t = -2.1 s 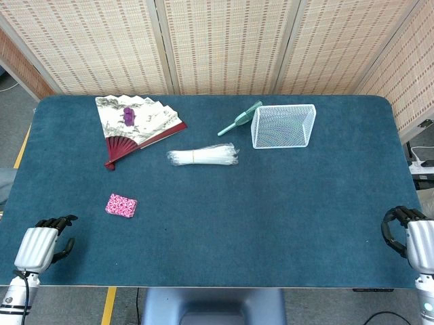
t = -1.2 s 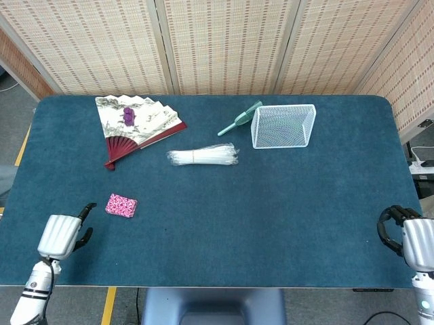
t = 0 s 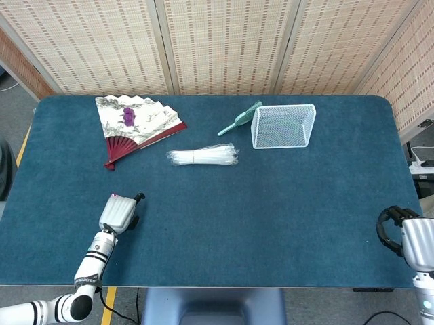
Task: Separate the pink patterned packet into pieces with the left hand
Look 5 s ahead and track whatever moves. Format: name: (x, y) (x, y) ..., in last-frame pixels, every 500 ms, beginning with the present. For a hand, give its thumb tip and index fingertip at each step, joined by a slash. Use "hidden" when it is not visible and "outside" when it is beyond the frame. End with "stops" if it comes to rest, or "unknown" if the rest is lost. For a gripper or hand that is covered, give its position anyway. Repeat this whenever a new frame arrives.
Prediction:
left robot hand: (138, 217)/(144, 197) (134, 216)/(140, 197) (131, 214)/(137, 196) (127, 215)/(132, 196) (122, 214)/(127, 194) (120, 214)/(125, 194) (119, 214)/(124, 195) (119, 214)/(124, 195) (120, 214)/(125, 190) (120, 214)/(125, 194) (117, 215)/(121, 194)

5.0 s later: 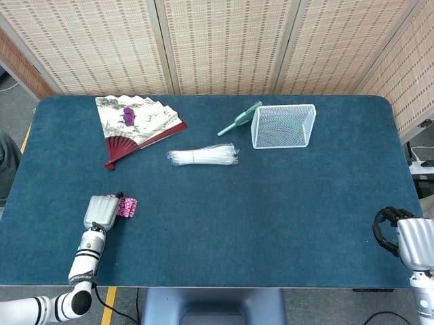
pink patterned card: (117, 205) (89, 207) (73, 210) stops
pink patterned card: (121, 205) (121, 205) (121, 205) (121, 205) (121, 205) (121, 205) (121, 205) (121, 205) (121, 206) (116, 207) (100, 214)
left robot hand: (117, 215)/(121, 194) (87, 216)/(91, 194) (73, 219)/(75, 198) (77, 219)/(79, 194) (101, 218)/(107, 191) (119, 218)/(125, 192) (118, 217)/(123, 195) (121, 216)/(127, 194) (123, 216)/(128, 196) (118, 217)/(123, 196) (101, 224)/(105, 202)

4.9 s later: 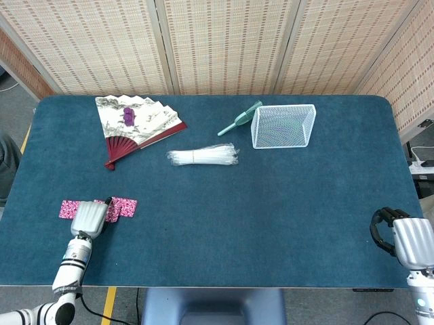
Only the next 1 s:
pink patterned card: (106, 211) (77, 228) (73, 235)
left robot hand: (107, 221)/(111, 199) (79, 239)/(81, 216) (73, 246)/(77, 221)

